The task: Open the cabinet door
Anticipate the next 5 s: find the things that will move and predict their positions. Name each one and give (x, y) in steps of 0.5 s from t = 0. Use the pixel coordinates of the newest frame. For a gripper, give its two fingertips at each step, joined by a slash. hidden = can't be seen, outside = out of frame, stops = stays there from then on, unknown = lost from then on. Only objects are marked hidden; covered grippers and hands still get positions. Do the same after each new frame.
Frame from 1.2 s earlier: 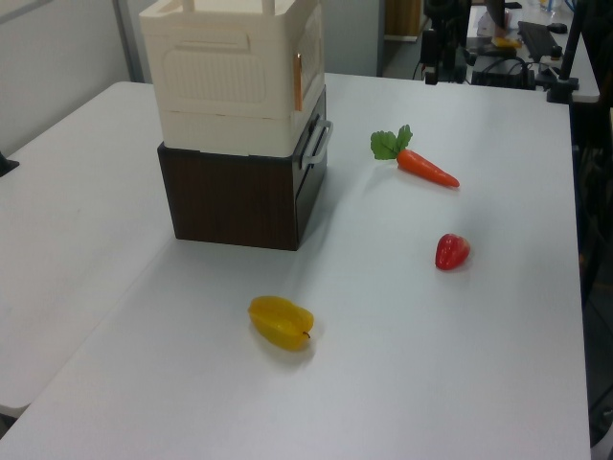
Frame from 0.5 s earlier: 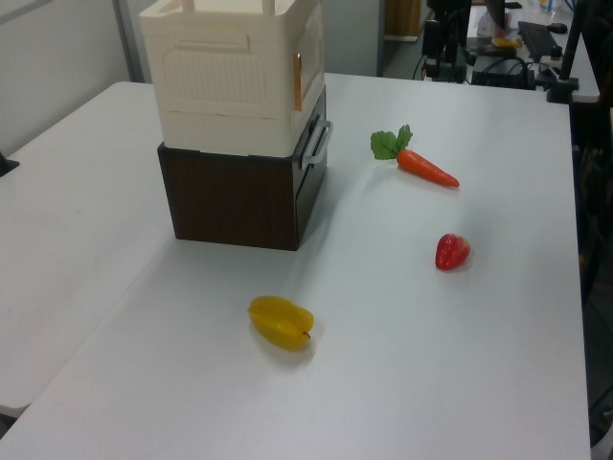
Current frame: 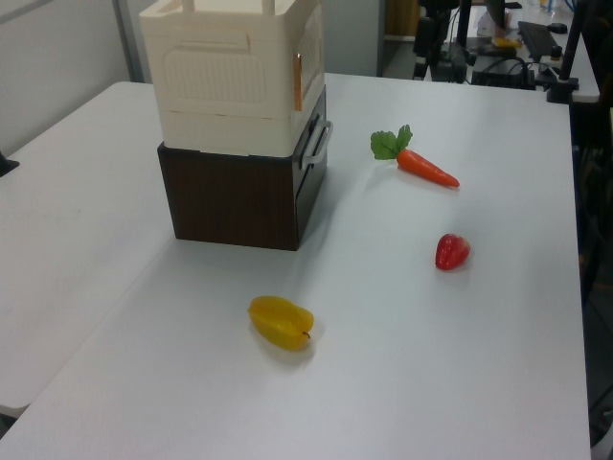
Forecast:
cream cabinet door with copper handle: (306, 59) (306, 59) (306, 59) (306, 59) (306, 59) (307, 59) (318, 59) (343, 58) (368, 52) (378, 47) (381, 43)
gripper: (435, 69)/(422, 80) (380, 86)/(373, 101) (327, 76)/(318, 94) (307, 79)/(303, 87) (299, 87)/(297, 94) (297, 87)/(296, 90) (324, 85)/(323, 88) (368, 83)/(368, 86) (428, 72)/(427, 83) (482, 46)/(472, 58) (484, 44)/(473, 60)

